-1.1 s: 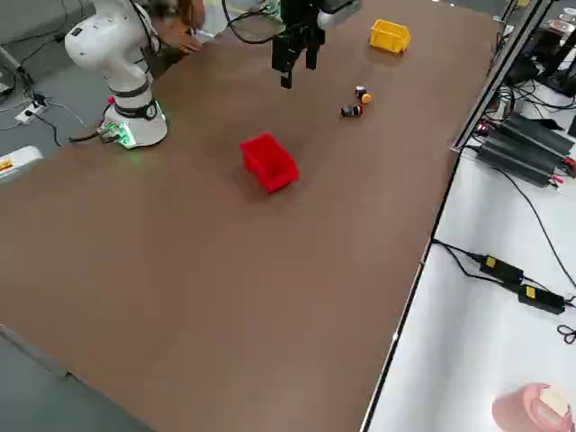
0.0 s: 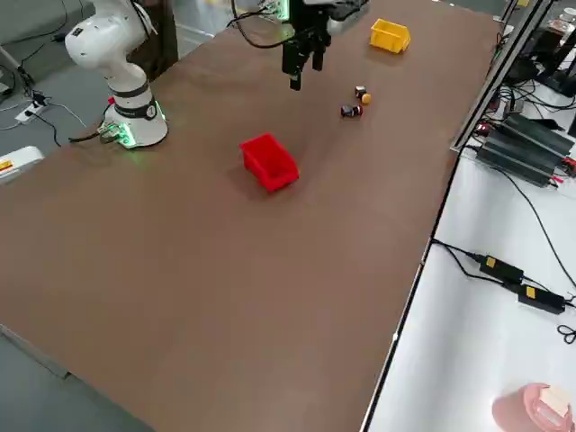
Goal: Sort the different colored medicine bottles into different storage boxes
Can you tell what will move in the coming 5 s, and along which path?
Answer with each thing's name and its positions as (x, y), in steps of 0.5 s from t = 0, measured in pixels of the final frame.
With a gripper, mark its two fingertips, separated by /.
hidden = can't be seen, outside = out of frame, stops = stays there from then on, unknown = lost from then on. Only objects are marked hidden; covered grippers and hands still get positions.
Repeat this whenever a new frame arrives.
small bottle with orange-yellow cap: (363, 95) (363, 95) (363, 95) (363, 95) (363, 95) (365, 95) (374, 87) (400, 47) (400, 31) (400, 22) hidden
robot's left gripper: outside (380, 15)/(396, 12) (367, 67)/(381, 63) (353, 85)/(368, 80) (355, 90)/(365, 87) (355, 96)/(363, 93) (362, 94)/(368, 91) (376, 68)/(381, 65) (390, 35)/(395, 31) (391, 20)/(395, 17) (387, 25)/(392, 21)
robot's right gripper: (296, 88)/(316, 70) (312, 101)/(328, 83) (318, 112)/(332, 93) (321, 112)/(335, 93) (326, 114)/(338, 95) (327, 113)/(338, 95) (339, 112)/(344, 93) (359, 118)/(358, 100) (359, 110)/(360, 93) (357, 108)/(356, 94) (353, 116)/(352, 102)

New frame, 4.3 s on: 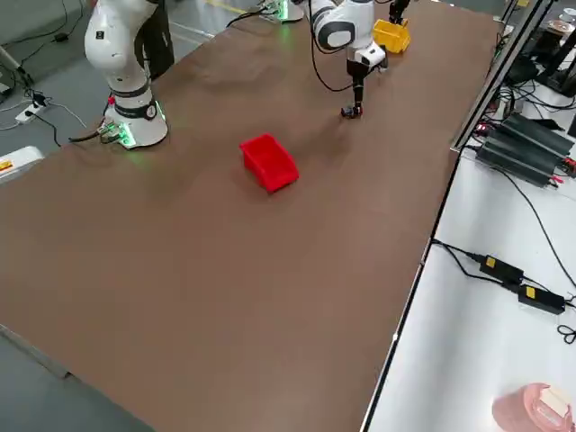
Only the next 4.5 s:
small dark bottle with red cap: (352, 111) (352, 112) (352, 113) (354, 120) (344, 132) (307, 141) (271, 151) (266, 155) (261, 159) (258, 161)
robot's left gripper: (393, 21)/(398, 18) (388, 25)/(392, 21) (388, 24)/(395, 18) outside outside outside outside stops
robot's right gripper: (358, 106)/(357, 91) (355, 113)/(353, 99) (354, 119)/(353, 106) (356, 122)/(356, 115) (357, 148)/(358, 140) (299, 153)/(303, 145) (271, 161)/(277, 153) (270, 162)/(283, 144) (300, 156)/(311, 135) (304, 135)/(317, 114)

